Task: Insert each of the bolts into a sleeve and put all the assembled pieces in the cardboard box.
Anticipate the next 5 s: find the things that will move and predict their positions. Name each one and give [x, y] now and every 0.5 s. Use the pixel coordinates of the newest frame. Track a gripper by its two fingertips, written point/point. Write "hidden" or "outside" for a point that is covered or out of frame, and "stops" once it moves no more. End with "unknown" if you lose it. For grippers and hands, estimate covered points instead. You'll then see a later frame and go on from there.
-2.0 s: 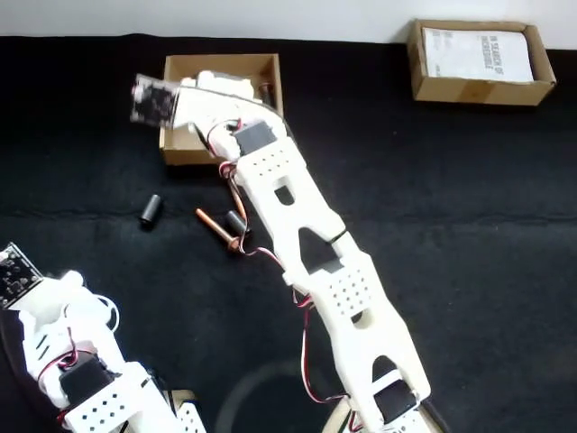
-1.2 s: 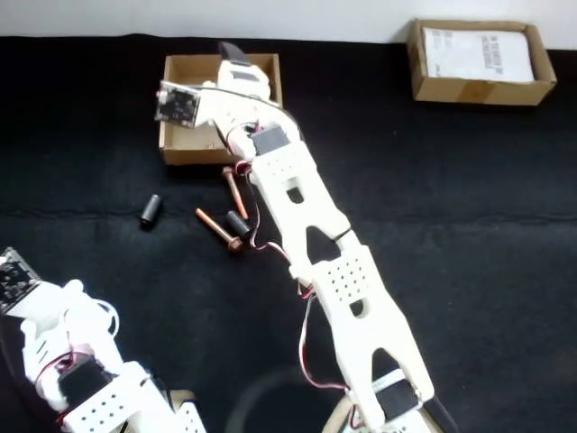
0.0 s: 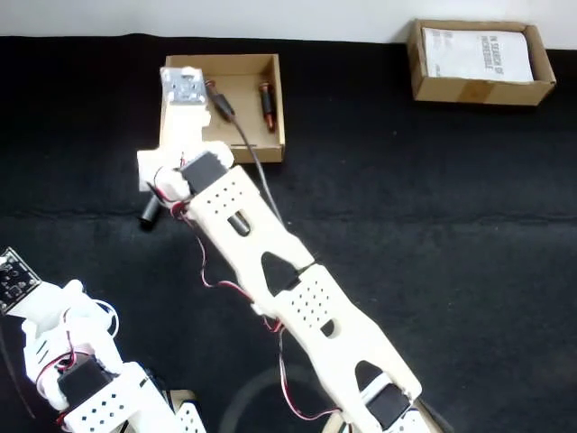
black sleeve: [151, 210] [151, 210] [151, 210] hidden hidden hidden hidden [271, 89] [472, 112] [459, 145] [446, 179]
left gripper: [68, 297]/[76, 291] [41, 315]/[47, 307] [29, 330]/[35, 322] [29, 330]/[35, 322] [29, 330]/[35, 322] [31, 329]/[37, 321] [39, 327]/[46, 319] [51, 328]/[58, 320] [59, 328]/[67, 321] [68, 307]/[81, 301] [76, 286]/[94, 281]
right gripper: [162, 187]/[197, 189] [142, 208]/[176, 211] [143, 215]/[174, 217] [139, 220]/[168, 220] [150, 215]/[167, 212] [159, 199]/[174, 193] [176, 151]/[192, 141] [260, 97]/[285, 83] [445, 106]/[493, 96] [438, 140]/[477, 134] [430, 173]/[460, 172]

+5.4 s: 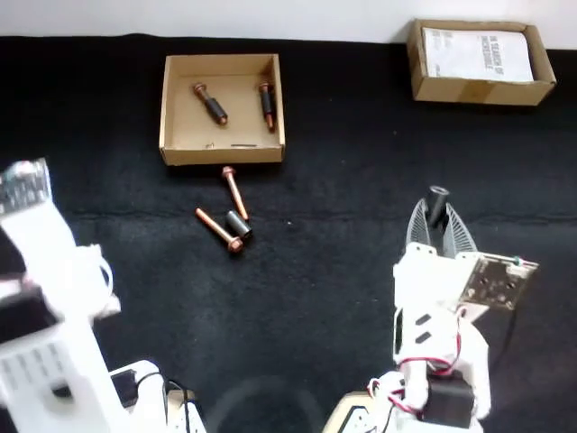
black sleeve: [436, 206] [445, 191] [454, 176] [459, 167] [459, 167] [455, 169] [457, 171] [408, 175] [400, 175] [391, 175] [382, 176]
copper bolt: [235, 191] [235, 191] [235, 191] [235, 191] [235, 191] [235, 191] [234, 191] [323, 131] [365, 84] [296, 95] [270, 133]
left gripper: [83, 269]/[105, 265] [127, 247]/[152, 245] [172, 226]/[199, 225] [204, 207]/[233, 205] [219, 194]/[249, 187] [222, 198]/[244, 192] [228, 193]/[239, 189] [316, 127]/[332, 130] [356, 81]/[375, 90] [287, 85]/[311, 98] [264, 127]/[283, 138]
right gripper: [424, 199]/[447, 203] [431, 185]/[457, 189] [439, 170]/[467, 175] [444, 161]/[473, 166] [444, 161]/[473, 166] [441, 163]/[470, 167] [444, 166]/[471, 169] [394, 171]/[420, 171] [386, 172]/[411, 171] [378, 172]/[403, 171] [370, 173]/[395, 171]

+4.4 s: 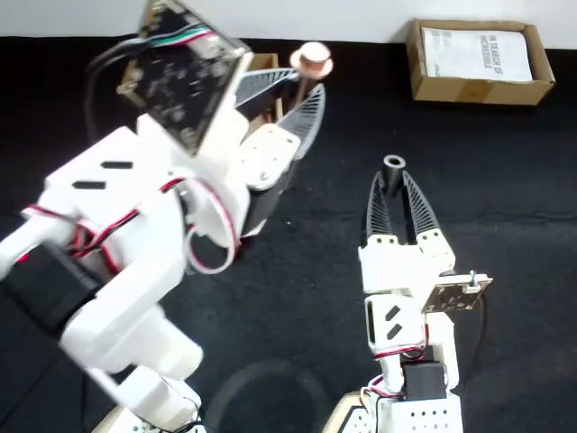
black sleeve: [393, 175] [382, 176] [382, 176] hidden [362, 177] stops
copper bolt: [306, 83] [256, 144] [325, 88] [379, 111] [375, 107] [370, 110] [368, 118] [365, 127] [363, 138] [363, 161] [363, 179]
left gripper: [297, 72]/[322, 86] [250, 138]/[270, 150] [319, 85]/[339, 90] [373, 104]/[392, 111] [370, 99]/[388, 104] [364, 102]/[381, 108] [361, 112]/[379, 116] [359, 121]/[376, 125] [356, 134]/[377, 141] [353, 159]/[391, 180] [336, 179]/[391, 210]
right gripper: [380, 172]/[405, 171] [370, 173]/[395, 171] [370, 173]/[395, 171] [353, 176]/[378, 173] stops

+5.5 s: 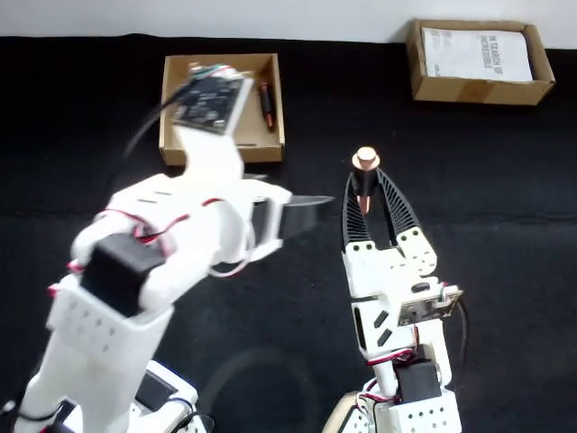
black sleeve: [364, 178] [362, 138] [287, 84] [235, 56] [228, 81] hidden hidden hidden hidden [258, 132] [258, 132]
copper bolt: [364, 177] [362, 137] [287, 82] [234, 54] [228, 79] hidden hidden hidden hidden [256, 128] [256, 128]
left gripper: [268, 176]/[334, 198] [154, 207]/[227, 196] [91, 219]/[154, 195] [50, 237]/[106, 204] [54, 267]/[104, 232] [56, 281]/[104, 246] [59, 284]/[107, 249] [67, 292]/[114, 260] [82, 306]/[125, 276] stops
right gripper: [352, 173]/[379, 169] [347, 132]/[376, 126] [272, 84]/[299, 76] [222, 60]/[245, 52] [219, 84]/[238, 77] [222, 98]/[245, 88] [228, 108]/[258, 96] [224, 185]/[254, 169] [224, 226]/[253, 209] [228, 235]/[255, 218] [235, 235]/[251, 221]

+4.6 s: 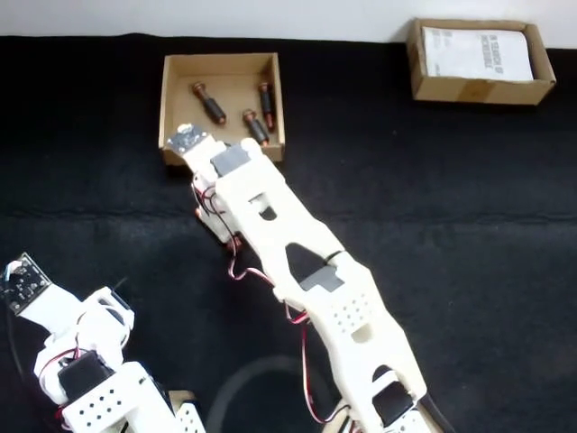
black sleeve: hidden hidden hidden hidden hidden [472, 289] [513, 344] hidden hidden hidden hidden
left gripper: [83, 307]/[126, 277] [81, 305]/[124, 273] [81, 305]/[124, 273] [91, 299]/[125, 276] [102, 293]/[127, 278] [133, 289]/[154, 282] [162, 293]/[189, 293] [165, 275]/[190, 277] [179, 267]/[208, 269] [204, 244]/[232, 247] [237, 211]/[261, 216]
right gripper: [230, 237]/[255, 220] [236, 234]/[250, 222] [248, 228]/[261, 218] [315, 240]/[337, 234] [382, 253]/[413, 249] [453, 287]/[491, 286] [497, 341]/[528, 352] [507, 329]/[533, 347] [549, 315]/[564, 336] [568, 310]/[575, 332] [570, 312]/[575, 333]

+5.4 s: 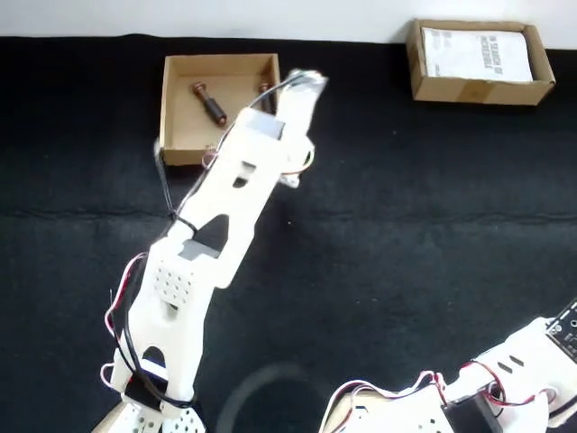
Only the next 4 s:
left gripper: [263, 185]/[284, 192] [224, 180]/[241, 197] [228, 194]/[248, 212] [232, 188]/[249, 205] [236, 178]/[247, 193] [230, 168]/[241, 185] [230, 170]/[243, 188] [233, 177]/[246, 194] [234, 180]/[243, 194]

